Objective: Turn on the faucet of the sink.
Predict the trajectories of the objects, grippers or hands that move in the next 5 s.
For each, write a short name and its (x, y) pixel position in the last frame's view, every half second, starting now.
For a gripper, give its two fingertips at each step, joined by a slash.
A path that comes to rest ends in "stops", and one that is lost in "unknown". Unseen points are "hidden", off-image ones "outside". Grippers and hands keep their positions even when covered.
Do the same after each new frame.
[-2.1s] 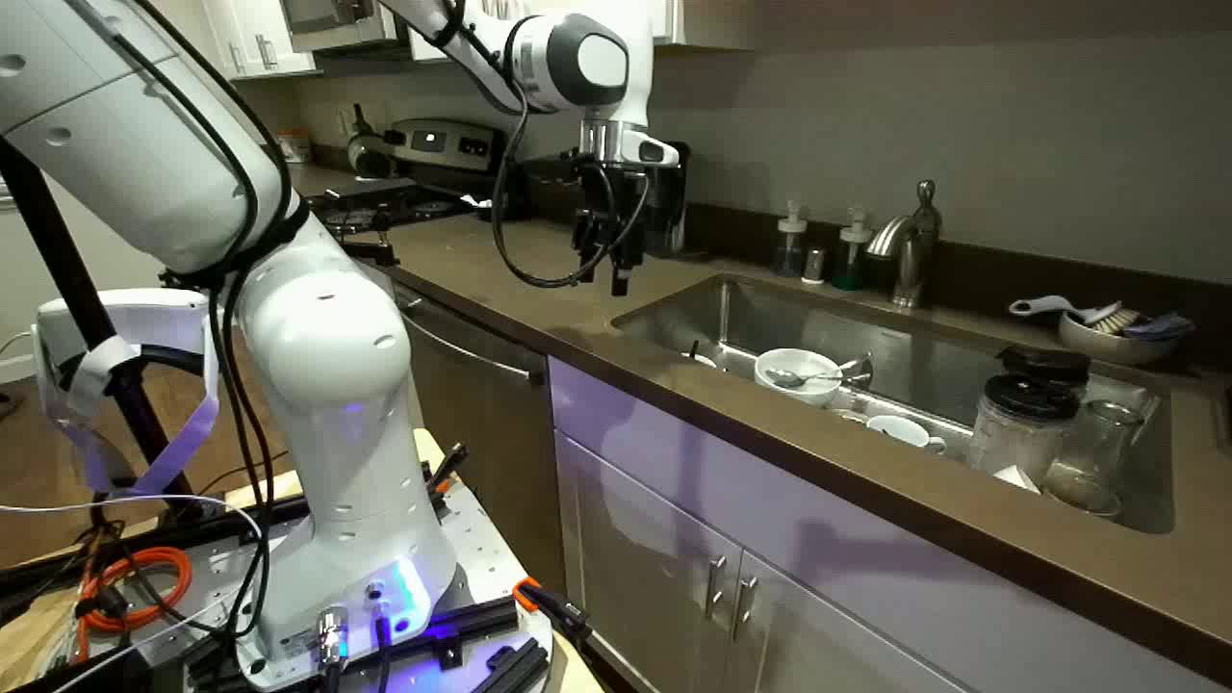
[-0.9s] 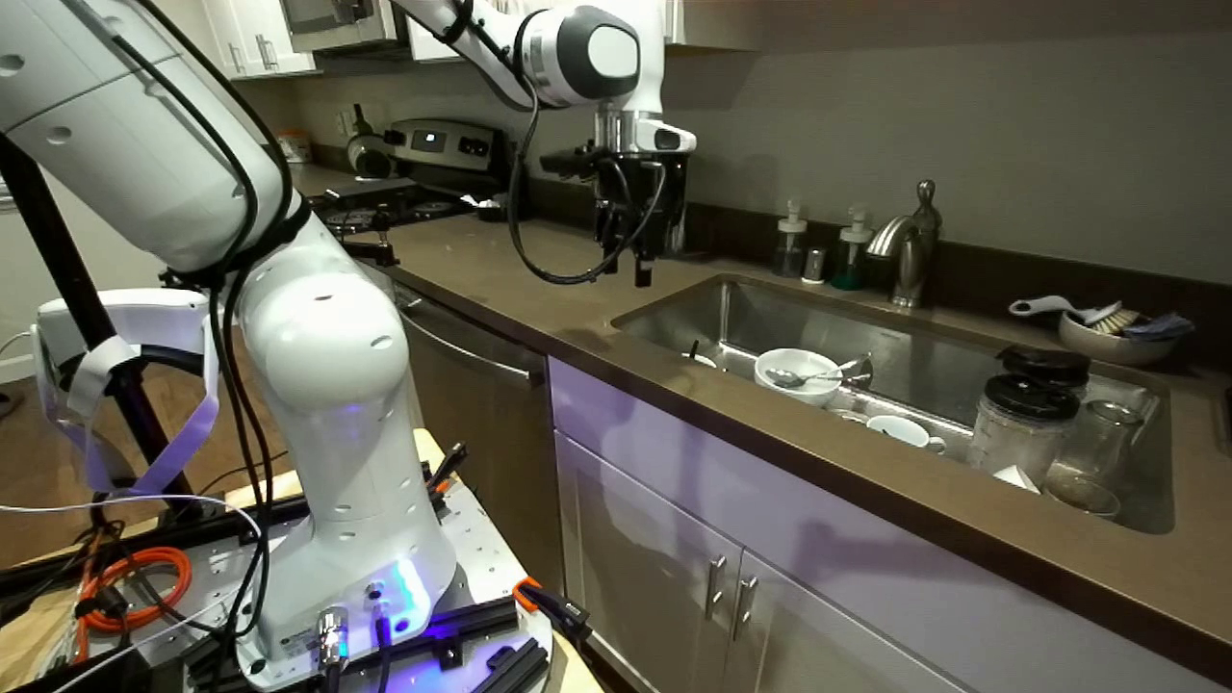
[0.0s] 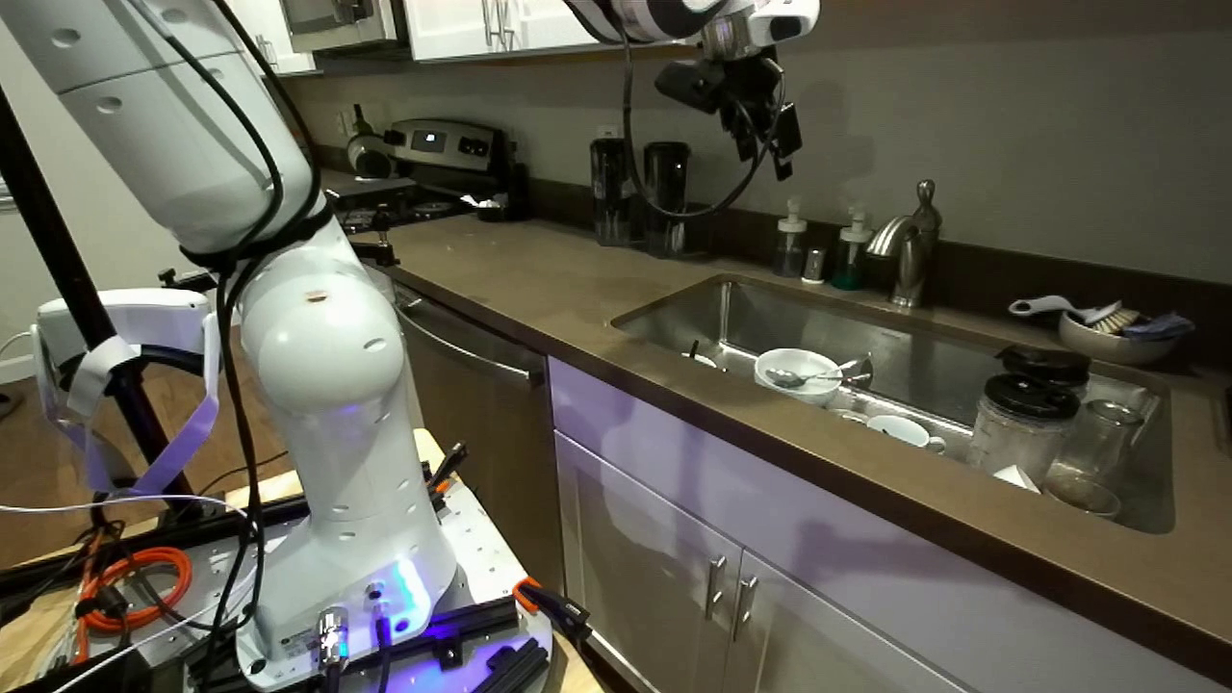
gripper: (785, 177)/(751, 159) (800, 189)/(769, 162) (813, 158)/(779, 133) (825, 169)/(795, 151) (864, 131)/(850, 127) (842, 138)/(841, 138) (871, 166)/(871, 165) (901, 173)/(901, 173) (925, 166)/(924, 166) (932, 179)/(931, 179) (917, 186)/(917, 185)

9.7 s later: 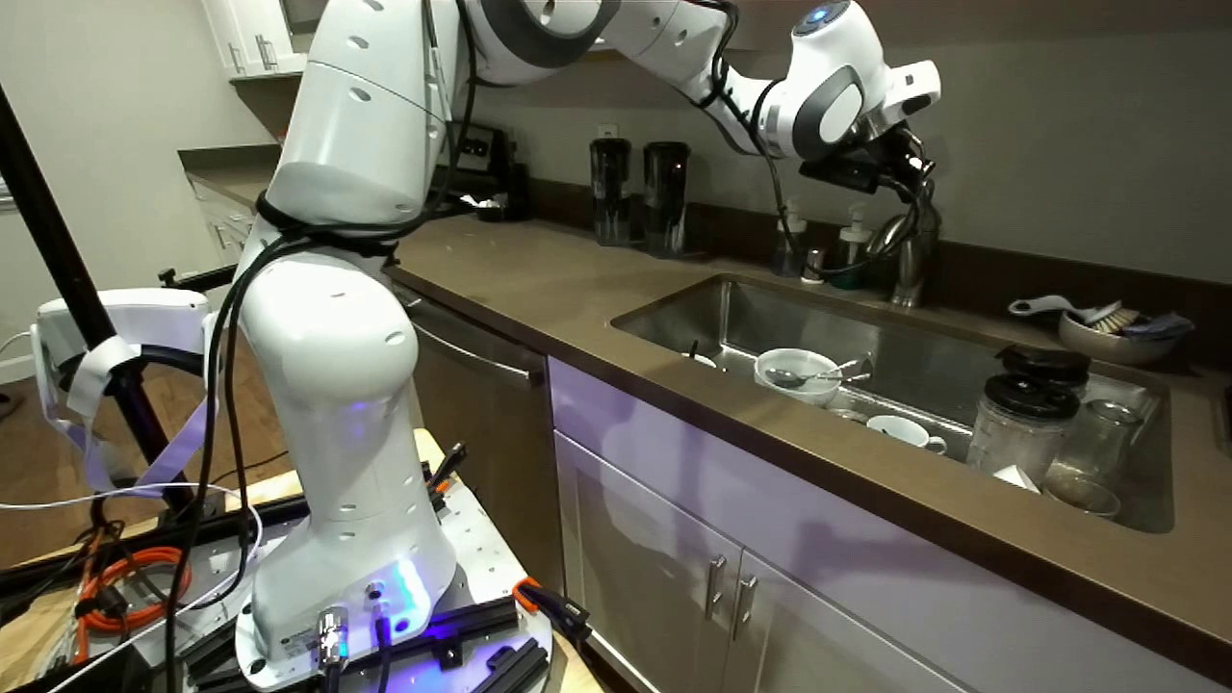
gripper: (911, 199)/(911, 199) (914, 197)/(914, 197) (928, 198)/(928, 198) (948, 168)/(947, 168) (973, 159)/(972, 159) (953, 183)/(952, 183) (934, 196)/(934, 196) (933, 195)/(933, 195) (933, 195)/(932, 195) (915, 200)/(915, 200) (917, 199)/(917, 199)

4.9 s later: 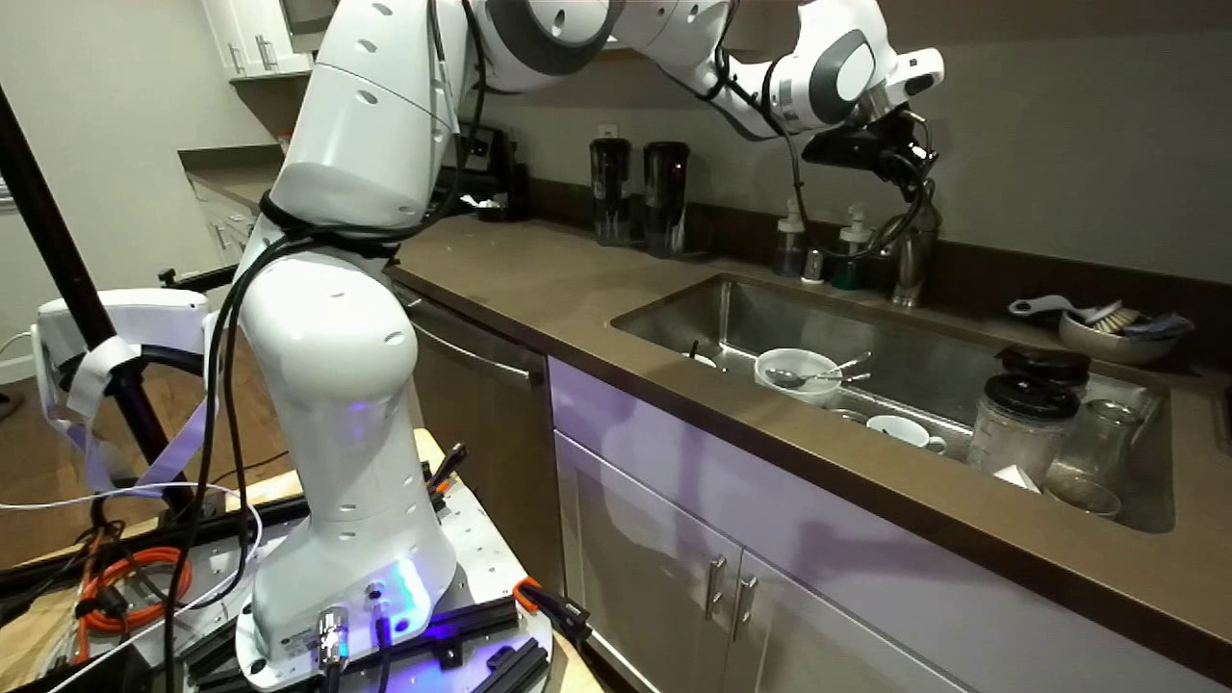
gripper: (915, 199)/(915, 199) (922, 197)/(921, 197) (926, 188)/(926, 187) (937, 155)/(937, 155) (959, 153)/(959, 153) (943, 174)/(943, 173) (935, 180)/(935, 180) (929, 189)/(928, 188) (925, 186)/(925, 186) stops

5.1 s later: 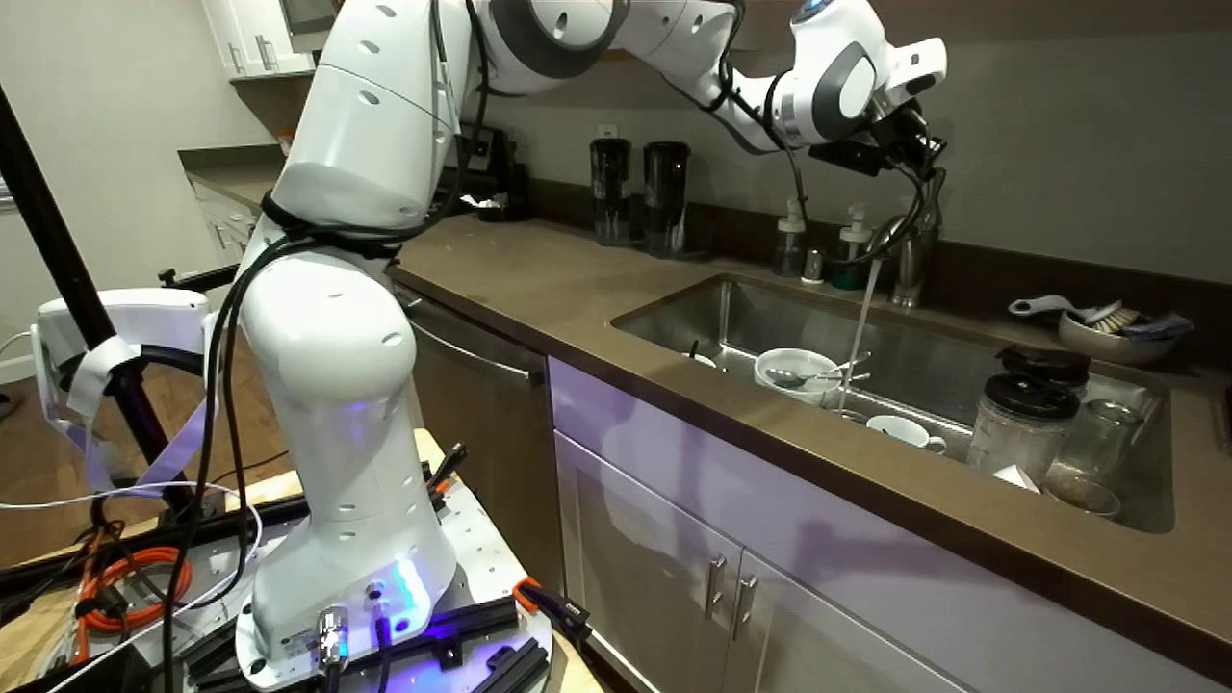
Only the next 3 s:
gripper: (930, 177)/(929, 177) (929, 164)/(929, 164) (953, 150)/(953, 150) (962, 148)/(962, 148) (959, 136)/(958, 136) (921, 162)/(920, 162) (893, 173)/(893, 173)

